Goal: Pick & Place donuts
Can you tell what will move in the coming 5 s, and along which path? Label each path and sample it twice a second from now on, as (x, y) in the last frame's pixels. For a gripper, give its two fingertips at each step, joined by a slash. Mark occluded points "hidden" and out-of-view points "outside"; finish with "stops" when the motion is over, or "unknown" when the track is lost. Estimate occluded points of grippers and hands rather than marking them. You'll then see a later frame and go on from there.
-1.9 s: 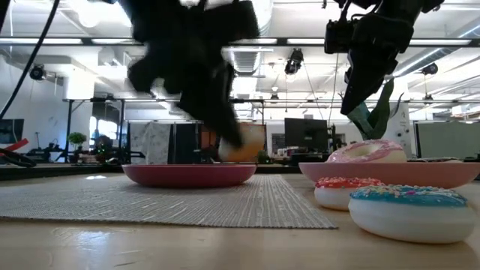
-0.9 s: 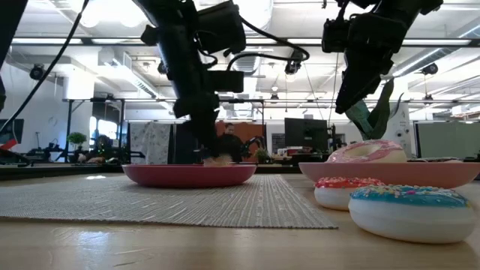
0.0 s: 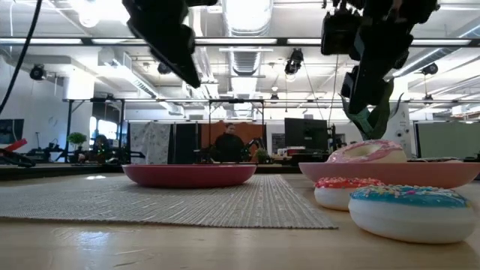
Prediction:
red sprinkled donut: (350, 194) (350, 194) (350, 194) (350, 194) (352, 194) (318, 175) (262, 144) (216, 119) hidden hidden hidden
robot's left gripper: (200, 83)/(198, 77) (122, 89)/(111, 85) (91, 78)/(81, 74) (85, 64)/(75, 57) (87, 68)/(77, 63) (87, 68)/(77, 63) (86, 66)/(76, 60) (94, 43)/(90, 34) (96, 42)/(95, 32) (95, 48)/(95, 39) (94, 49)/(94, 41)
robot's right gripper: (361, 93)/(354, 110) (350, 72)/(362, 100) (388, 136)/(426, 162) (364, 182)/(401, 196) (347, 178)/(379, 190) (345, 198)/(373, 208) (279, 144)/(279, 145) (220, 122)/(220, 122) (189, 149)/(189, 149) (187, 161)/(194, 163) (219, 141)/(228, 141)

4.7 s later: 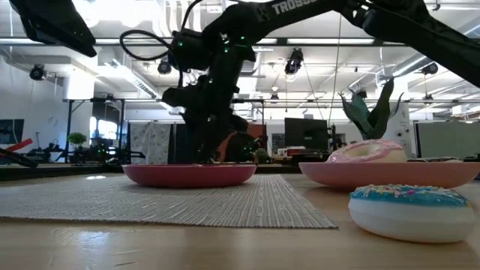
orange frosted donut: hidden hidden hidden hidden hidden hidden hidden (283, 145) (204, 133) (173, 147) hidden
robot's left gripper: (95, 48)/(94, 40) (94, 49)/(94, 41) (94, 51)/(93, 44) (94, 51)/(94, 43) (94, 51)/(94, 44) (94, 52)/(95, 44) (94, 53)/(95, 45) (95, 54)/(97, 47) (87, 60)/(89, 53) (83, 61)/(85, 54) (81, 60)/(82, 53)
robot's right gripper: (192, 156)/(202, 158) (247, 144)/(255, 143) (322, 144)/(332, 143) (357, 162)/(370, 162) (356, 172)/(369, 172) (352, 169)/(365, 169) (348, 180)/(354, 180) (283, 136)/(283, 136) (197, 141)/(197, 141) (171, 156)/(174, 157) (182, 154)/(197, 155)

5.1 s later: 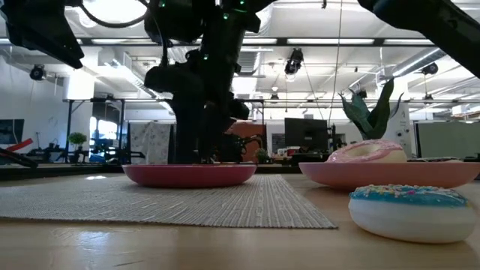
blue sprinkled donut: (413, 214) (413, 214) (413, 214) (411, 214) (403, 214) (317, 176) (178, 130) (148, 144) hidden hidden hidden
robot's left gripper: (81, 61)/(82, 53) (81, 60)/(82, 54) (82, 59)/(83, 53) (82, 59)/(83, 52) (82, 59)/(83, 52) (83, 58)/(84, 51) (85, 55)/(86, 47) stops
robot's right gripper: (186, 153)/(200, 154) (231, 114)/(234, 119) (380, 107)/(348, 128) (414, 177)/(372, 185) (401, 201)/(364, 204) (313, 194)/(312, 195) (173, 120)/(174, 120) (155, 155)/(159, 157) (165, 139)/(176, 141) (196, 100)/(204, 103) (302, 56)/(309, 65)

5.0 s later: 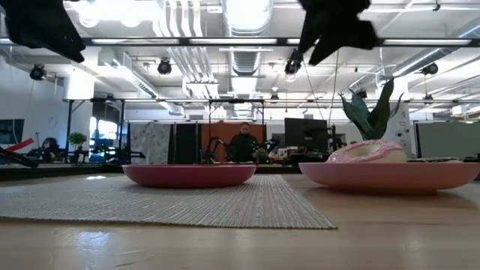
robot's left gripper: (83, 54)/(84, 46) (110, 4)/outside (121, 5)/outside (99, 19)/(88, 4) (109, 68)/(102, 56) (110, 70)/(104, 57) (111, 66)/(104, 55) (116, 70)/(108, 64) stops
robot's right gripper: (302, 56)/(309, 65) outside outside/(305, 8) (340, 39)/(339, 52) (350, 72)/(351, 83) (350, 83)/(351, 93) (350, 83)/(351, 93) (350, 83)/(351, 93) (350, 83)/(351, 93) (350, 83)/(351, 93) (355, 64)/(354, 75)

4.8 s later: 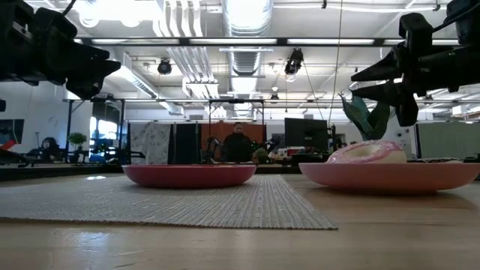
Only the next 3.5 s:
robot's right gripper: (350, 81)/(351, 92) (377, 28)/(368, 39) (379, 50)/(371, 58) (385, 63)/(378, 69) stops

